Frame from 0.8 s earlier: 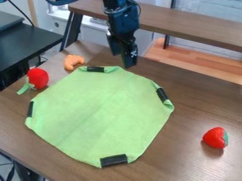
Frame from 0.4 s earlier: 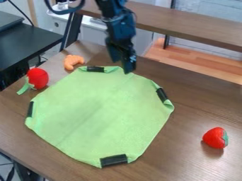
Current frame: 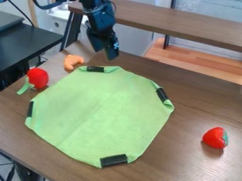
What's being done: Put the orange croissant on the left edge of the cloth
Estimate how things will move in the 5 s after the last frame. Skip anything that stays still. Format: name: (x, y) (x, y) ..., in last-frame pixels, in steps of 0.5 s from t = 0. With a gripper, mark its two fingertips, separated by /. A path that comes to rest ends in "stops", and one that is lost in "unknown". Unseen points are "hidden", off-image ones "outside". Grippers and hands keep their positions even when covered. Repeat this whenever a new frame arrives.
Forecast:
orange croissant: (73, 62) (73, 62) (73, 62) (73, 62) (73, 62) (75, 62) (77, 62) (78, 62) (78, 62) (77, 58) (76, 61)
black robot gripper: (97, 52)/(111, 60) (77, 43)/(91, 51) (67, 45)/(80, 53) (62, 48)/(75, 55) (61, 50)/(74, 57) (64, 53)/(78, 60) (70, 56)/(84, 64) (69, 59)/(81, 66) (70, 60)/(80, 67) (69, 56)/(79, 63) (66, 58)/(77, 67)

